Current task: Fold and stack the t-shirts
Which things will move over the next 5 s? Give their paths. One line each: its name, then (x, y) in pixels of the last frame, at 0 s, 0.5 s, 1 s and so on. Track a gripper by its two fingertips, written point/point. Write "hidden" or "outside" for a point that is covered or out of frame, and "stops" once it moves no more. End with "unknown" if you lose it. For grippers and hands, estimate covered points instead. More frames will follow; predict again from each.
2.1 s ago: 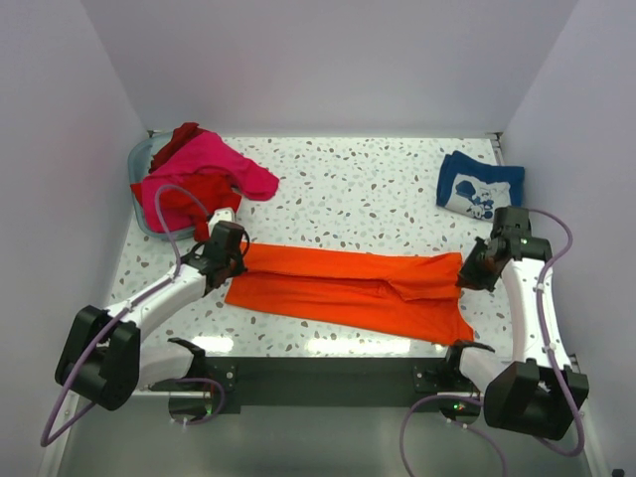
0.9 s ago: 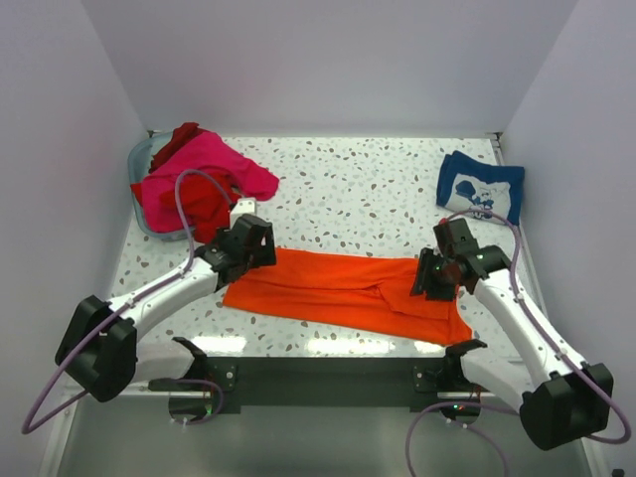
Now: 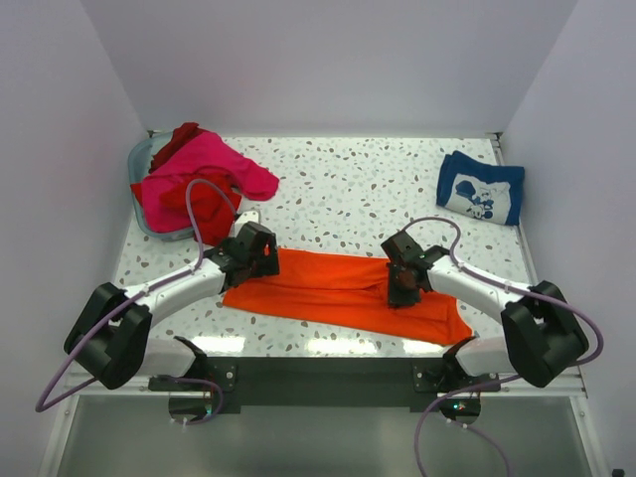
orange t-shirt: (355, 292) (355, 292) (354, 294) (354, 296) (355, 297) (354, 296) (353, 293) (351, 290) (350, 289) (349, 286) (343, 284)
robot's left gripper: (244, 267)/(273, 265) (243, 269)/(272, 267) (244, 269)/(273, 266) (262, 245)/(290, 242) (265, 256)/(293, 254) (266, 253)/(293, 250) (260, 250)/(288, 245) (261, 250)/(290, 247) (262, 267)/(292, 266) (259, 275)/(288, 272) (251, 298)/(280, 293)
robot's right gripper: (390, 305)/(394, 306) (393, 305)/(393, 305) (386, 316)/(392, 316) (399, 279)/(419, 285) (444, 270)/(459, 280) (450, 275)/(457, 279) (459, 278)/(461, 279) (454, 253)/(473, 265) (418, 281)/(435, 290) (416, 276)/(433, 284) (413, 235)/(432, 241)

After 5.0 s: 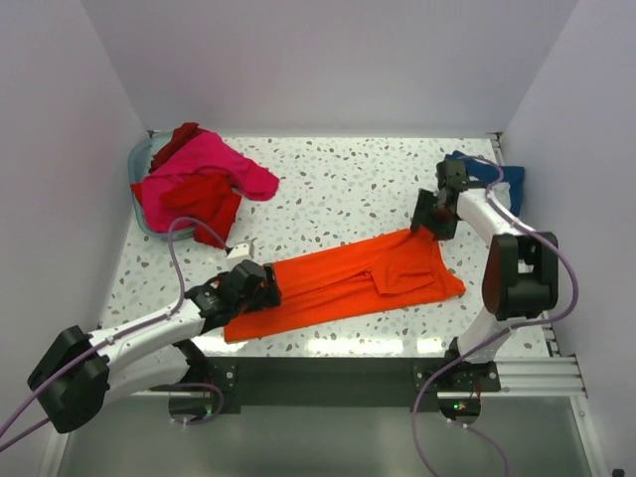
orange t-shirt: (343, 284) (343, 283) (343, 282) (343, 282) (343, 282) (343, 282) (343, 282) (343, 282) (340, 281) (334, 275) (335, 278)
robot's left gripper: (249, 298)/(279, 293) (248, 293)/(279, 288) (246, 293)/(278, 288) (245, 294)/(278, 289) (245, 294)/(278, 289) (249, 292)/(281, 288) (256, 280)/(289, 279) (266, 277)/(298, 277) (262, 287)/(293, 285) (272, 306)/(302, 303) (288, 327)/(321, 328)
robot's right gripper: (413, 232)/(433, 238) (430, 264)/(444, 268) (429, 276)/(439, 279) (428, 276)/(435, 279) (433, 276)/(434, 276) (436, 282)/(437, 283) (433, 279)/(448, 285) (419, 269)/(434, 274) (411, 262)/(425, 267) (394, 227)/(406, 231) (385, 193)/(398, 198)

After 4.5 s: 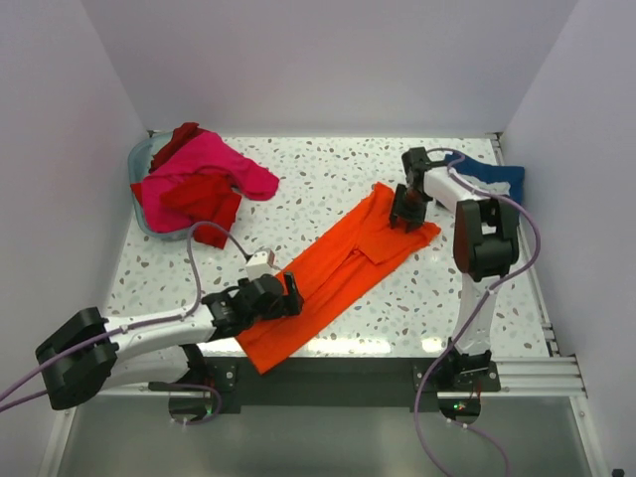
orange t-shirt: (334, 274) (335, 278) (337, 282) (338, 279) (340, 275) (339, 262) (338, 245) (339, 238) stops
robot's left gripper: (272, 306)/(302, 303) (288, 327)/(321, 328) (296, 321)/(329, 324) (306, 325)/(338, 330) (320, 327)/(352, 332) (333, 318)/(366, 322) (334, 295)/(367, 298) (332, 276)/(366, 282) (285, 285)/(320, 288) (261, 305)/(296, 306) (271, 312)/(304, 314)
robot's right gripper: (393, 227)/(406, 231) (385, 193)/(398, 198) (383, 200)/(398, 204) (370, 234)/(385, 237) (368, 230)/(382, 233) (356, 204)/(370, 207) (348, 183)/(362, 187) (354, 180)/(371, 184) (357, 217)/(383, 219) (387, 281)/(413, 286) (395, 312)/(417, 319)

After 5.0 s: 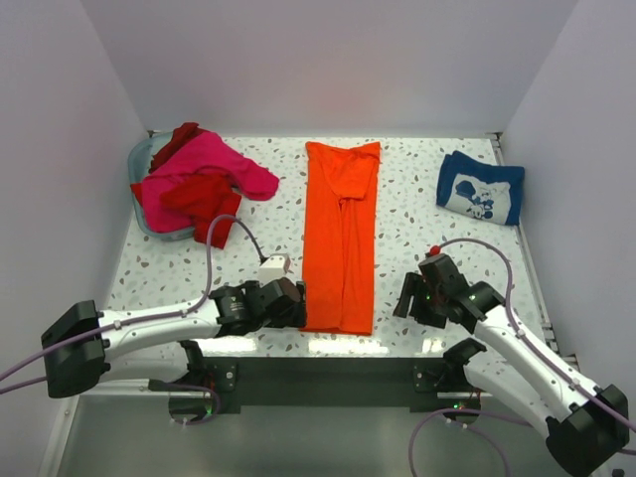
orange t-shirt: (339, 238) (339, 238) (339, 238) (339, 238) (339, 238) (339, 238) (339, 237) (340, 230) (341, 219) (341, 210) (341, 201)
robot's left gripper: (271, 313)/(305, 314) (278, 317)/(310, 318) (280, 322)/(306, 322) (288, 322)/(307, 322) (294, 325)/(306, 325) (300, 326)/(301, 326) (301, 324)/(301, 324) (310, 304)/(310, 304) (312, 269)/(312, 269) (311, 237)/(312, 237) (314, 211)/(314, 211)
robot's right gripper: (394, 313)/(416, 320) (374, 323)/(395, 327) (361, 328)/(380, 330) (365, 328)/(376, 330) (364, 329)/(373, 330) (365, 330)/(369, 331) (367, 328)/(367, 328) (360, 303)/(360, 303) (364, 269)/(364, 269) (364, 235)/(364, 235) (366, 212)/(366, 212)

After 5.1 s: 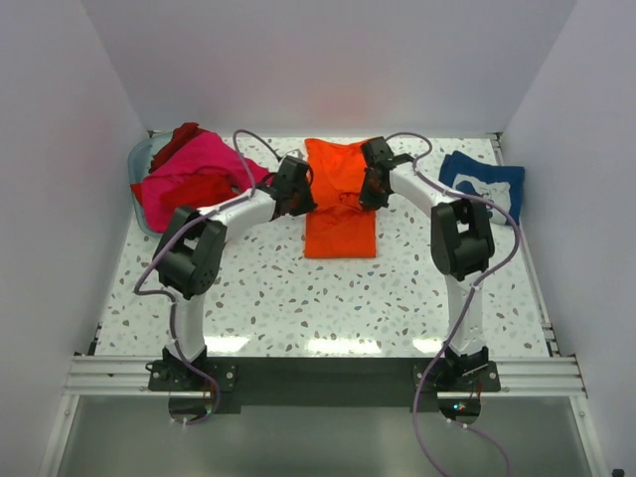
orange t-shirt: (341, 199) (342, 195) (342, 194) (342, 194) (342, 194) (342, 194) (342, 194) (342, 194) (342, 194) (345, 204) (353, 234)
robot's left gripper: (314, 207)/(314, 207) (303, 190)/(328, 184) (278, 212)/(307, 206) (276, 235)/(305, 230) (278, 246)/(307, 241) (287, 244)/(314, 239) (290, 246)/(317, 241) (293, 247)/(319, 242) (306, 248)/(314, 247) (311, 252)/(311, 252) (308, 281)/(308, 281)
robot's right gripper: (367, 209)/(367, 209) (361, 190)/(380, 196) (366, 212)/(388, 220) (364, 245)/(385, 252) (365, 249)/(386, 257) (369, 248)/(388, 255) (368, 241)/(381, 246) (372, 245)/(375, 245) (372, 245)/(373, 245) (375, 251)/(375, 251) (378, 291)/(378, 291)

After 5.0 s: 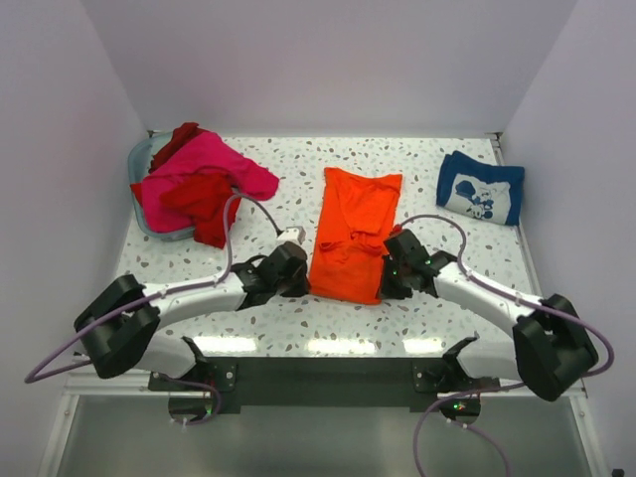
orange t-shirt: (354, 236) (356, 261) (360, 258) (361, 252) (363, 249) (366, 244) (365, 225) stops
robot's left gripper: (308, 285)/(308, 285) (310, 312)/(310, 312) (320, 293)/(320, 293) (320, 265)/(320, 265) (323, 253)/(323, 253) (324, 232)/(324, 232) (303, 206)/(332, 199) (298, 221)/(328, 215) (312, 232)/(340, 227) (316, 235)/(339, 231) (328, 235)/(334, 234)
robot's right gripper: (378, 295)/(378, 295) (389, 314)/(389, 314) (401, 297)/(401, 297) (401, 257)/(401, 257) (399, 235)/(399, 235) (394, 215)/(394, 215) (374, 185)/(397, 192) (389, 195)/(414, 205) (394, 204)/(416, 213) (390, 212)/(411, 222) (375, 215)/(395, 223)

